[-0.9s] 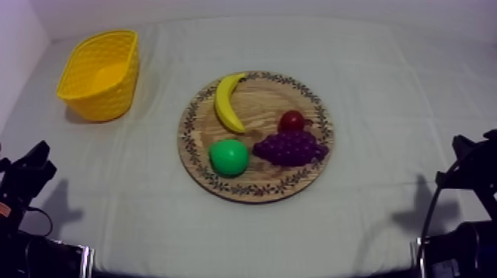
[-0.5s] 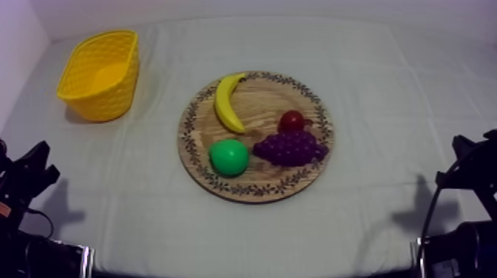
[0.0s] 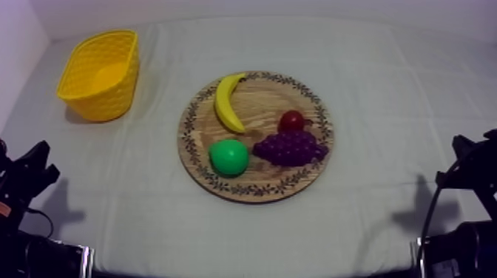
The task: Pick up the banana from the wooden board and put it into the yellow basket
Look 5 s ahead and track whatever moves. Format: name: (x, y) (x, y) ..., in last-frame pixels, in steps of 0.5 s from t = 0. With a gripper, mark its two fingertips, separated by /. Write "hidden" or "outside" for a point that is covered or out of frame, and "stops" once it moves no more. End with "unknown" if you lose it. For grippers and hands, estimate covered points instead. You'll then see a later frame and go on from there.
yellow banana: (227, 103) (227, 103) (227, 103) (227, 103) (227, 103) (227, 103) (227, 103) (227, 103) (225, 105) (223, 107) (211, 88)
robot's left gripper: (47, 146)/(47, 146) (52, 112)/(52, 112) (100, 46)/(100, 46) (168, 39)/(169, 38) (195, 72)/(198, 71) (178, 90)/(218, 77) (186, 95)/(226, 84) (199, 99)/(237, 92) (201, 113)/(235, 109) (212, 114)/(232, 115) (208, 97)/(227, 98)

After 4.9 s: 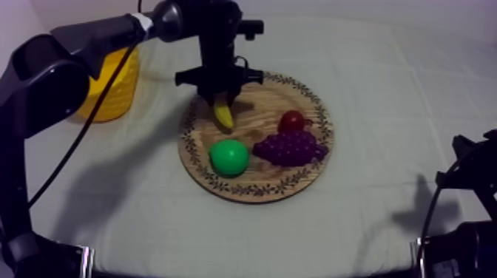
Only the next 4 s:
yellow banana: (222, 100) (168, 40) (96, 33) (96, 60) (102, 77) (105, 84) stops
robot's left gripper: (212, 106)/(230, 107) (161, 50)/(180, 47) (90, 45)/(107, 38) (92, 71)/(107, 65) (92, 80)/(111, 72) (97, 71)/(104, 68) (90, 49)/(93, 49) (52, 112)/(53, 112) (48, 148)/(48, 148)

